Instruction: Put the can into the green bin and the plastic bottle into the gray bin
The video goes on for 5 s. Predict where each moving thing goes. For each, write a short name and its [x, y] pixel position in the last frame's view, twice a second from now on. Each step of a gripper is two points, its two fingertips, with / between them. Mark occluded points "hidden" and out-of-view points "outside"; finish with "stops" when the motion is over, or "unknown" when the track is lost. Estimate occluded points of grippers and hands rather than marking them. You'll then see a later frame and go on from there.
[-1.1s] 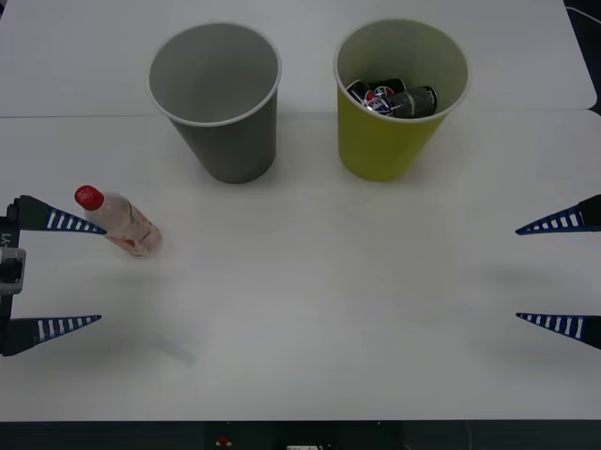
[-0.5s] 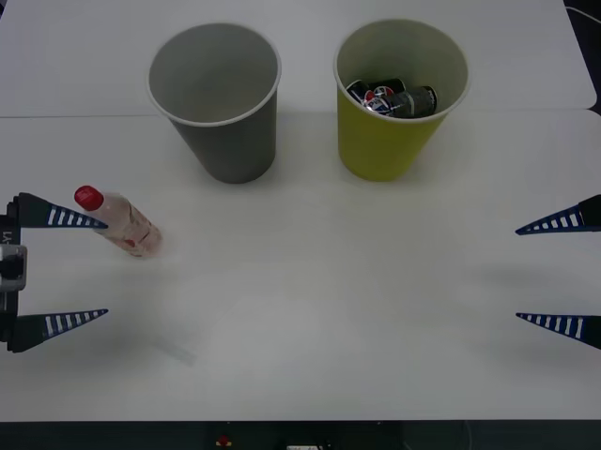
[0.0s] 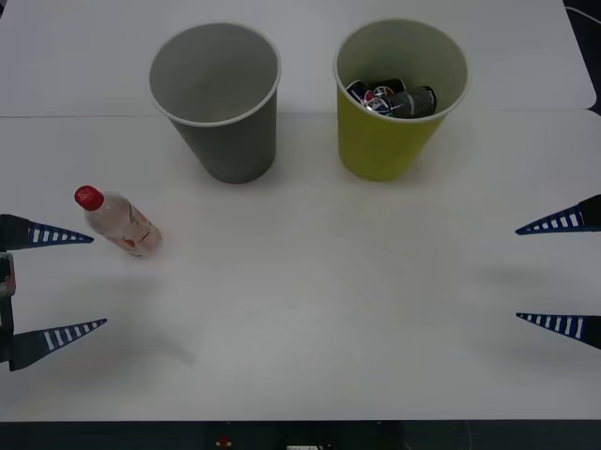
robot's left gripper: [100, 319]/[89, 245] [104, 337]/[76, 271] [98, 318]/[49, 276] [97, 304]/[50, 284] [86, 306]/[44, 285] [112, 287]/[70, 264] [129, 261]/[80, 243] [152, 236]/[105, 220] [157, 222]/[120, 211] [146, 218]/[135, 215] [146, 224]/[135, 221]

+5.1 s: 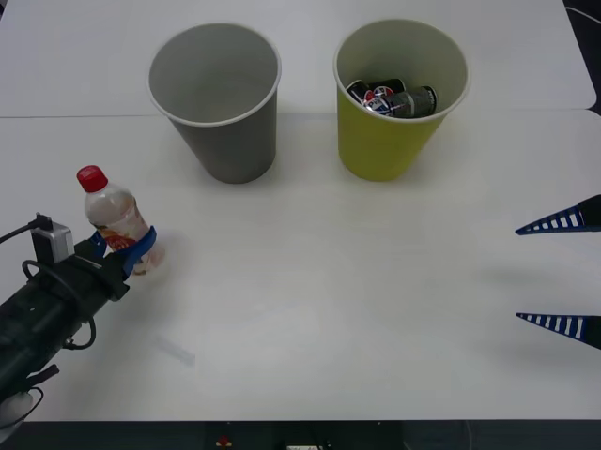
plastic bottle with red cap: [122, 223] [112, 218] [105, 191] [102, 149] [121, 89] [157, 36] [199, 16] [214, 46] [228, 111] [232, 130] [236, 132]
robot's left gripper: [145, 226]/[133, 222] [134, 225]/[123, 222] [129, 208]/[117, 205] [127, 170]/[114, 165] [142, 106]/[129, 100] [169, 49]/[157, 43] [211, 26]/[199, 21] [220, 33]/[192, 18] [222, 54]/[171, 18] [187, 90]/[147, 51] [137, 171]/[109, 117]

